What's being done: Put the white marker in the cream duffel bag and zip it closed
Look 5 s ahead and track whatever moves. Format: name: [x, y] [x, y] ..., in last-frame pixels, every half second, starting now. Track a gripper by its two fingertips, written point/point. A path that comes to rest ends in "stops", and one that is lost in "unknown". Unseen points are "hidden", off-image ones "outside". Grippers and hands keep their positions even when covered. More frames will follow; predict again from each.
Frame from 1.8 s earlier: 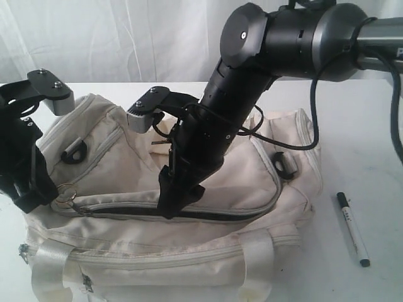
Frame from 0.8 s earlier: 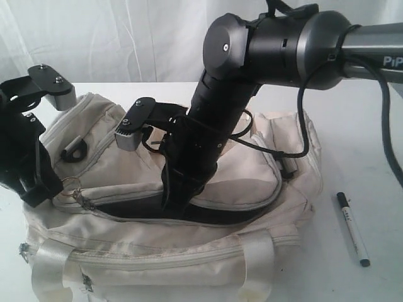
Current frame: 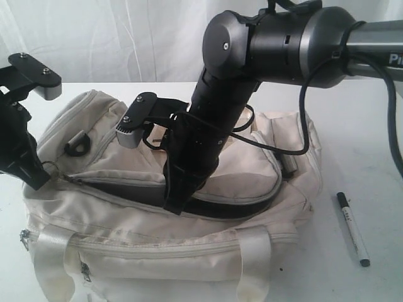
robot's left gripper: [17, 118]/[20, 119] outside outside/[17, 104] outside [17, 112]/[19, 115] [66, 136]/[83, 169] [82, 148]/[99, 175] [87, 158]/[101, 179] [91, 170]/[92, 172] stops
robot's right gripper: [174, 202]/[174, 201] [177, 200]/[178, 199] [183, 199]/[184, 198] [184, 199]/[185, 198] [181, 196]/[182, 195] [176, 200]/[177, 199] [171, 202]/[172, 202] [167, 206]/[168, 206] [164, 207]/[165, 206] [160, 194]/[161, 193] [164, 142]/[164, 141]

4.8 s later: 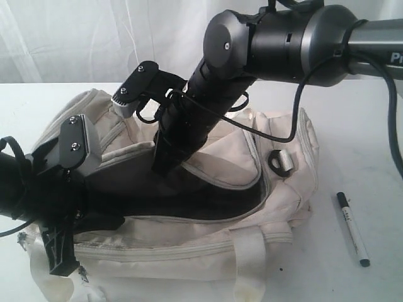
cream duffel bag: [171, 194] [175, 186] [179, 179] [180, 174] [180, 172] [180, 170] [181, 170] [185, 168] [193, 166] [191, 172] [190, 176]
robot's right gripper: [159, 160]/[160, 159] [178, 122]/[179, 121] [177, 71]/[178, 70] [202, 33]/[203, 32] [214, 38]/[215, 38] [222, 55]/[223, 55] [222, 63]/[223, 62] [252, 48]/[253, 48] [259, 41]/[260, 41] [245, 61]/[259, 57] [240, 69]/[262, 64]

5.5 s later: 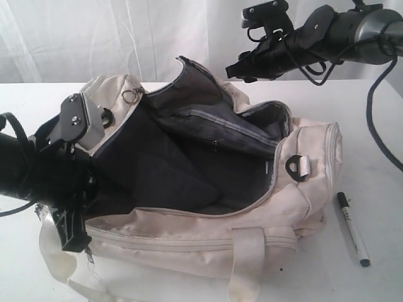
white marker with black cap: [353, 229] [353, 229] [353, 229] [353, 229] [353, 229] [337, 229] [333, 229] stops
robot's left gripper: [95, 147]/[104, 160] [63, 81]/[78, 93] outside outside outside stops
robot's right gripper: [236, 75]/[257, 69] [273, 71]/[282, 67] outside [375, 255]/[382, 257] [338, 227]/[361, 236] [394, 200]/outside [366, 110]/[386, 113] [350, 178]/[371, 175] [328, 221]/[349, 220] [339, 205]/[362, 204] [324, 244]/[344, 243]

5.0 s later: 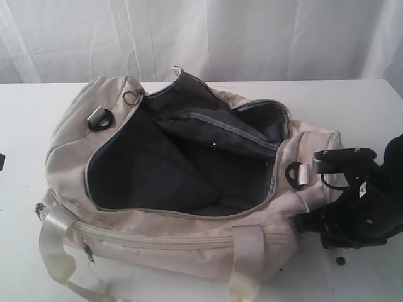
white marker with black cap: [333, 229] [335, 229] [340, 225] [355, 208] [364, 159] [261, 95] [202, 112] [190, 140] [194, 158] [220, 162] [227, 166]
robot's right gripper: [324, 244]/[344, 243] [325, 246]/[345, 244] [331, 248]/[342, 248] [358, 232]/[370, 231] [382, 177]/[396, 176] [242, 116]/[250, 116] [191, 142]/[198, 144] [187, 168]/[194, 169] [183, 170]/[195, 171] [208, 121]/[218, 121] [303, 93]/[310, 97]

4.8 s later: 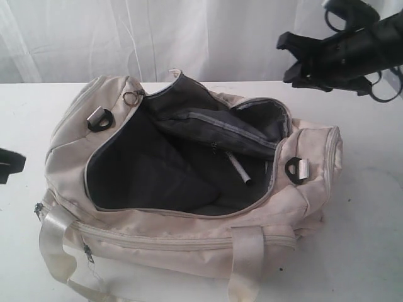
cream duffel bag: [189, 180] [189, 180] [189, 180] [189, 180] [189, 179] [189, 180] [187, 189] [185, 196] stops
white marker with black cap: [236, 164] [214, 169] [209, 171] [209, 171] [209, 171] [209, 171] [209, 179] [210, 185] stops
robot's left gripper: outside [15, 103]/[18, 103] [27, 120]/[29, 120] [25, 116]/[27, 116] [23, 113]/[25, 113] outside outside outside outside outside outside
robot's right gripper: [286, 81]/[294, 85] [331, 92]/[342, 94] [283, 90]/[299, 90] [251, 110]/[260, 98] [253, 97]/[254, 97] [246, 120]/[247, 120] [235, 188]/[236, 188] [221, 199]/[234, 195] [280, 181]/[307, 174] [285, 139]/[313, 133] [238, 103]/[258, 115]

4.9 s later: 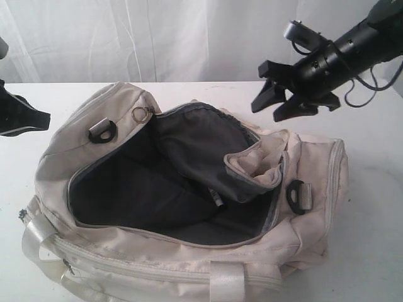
robot's right gripper: [247, 106]/[268, 116] [247, 125]/[267, 138] [250, 142]/[253, 144] [244, 126]/[245, 126] [177, 138]/[178, 138] [129, 150]/[130, 150] [99, 172]/[120, 177] [164, 150]/[186, 150] [162, 153]/[168, 154] [162, 163]/[162, 163] [243, 164]/[243, 164]

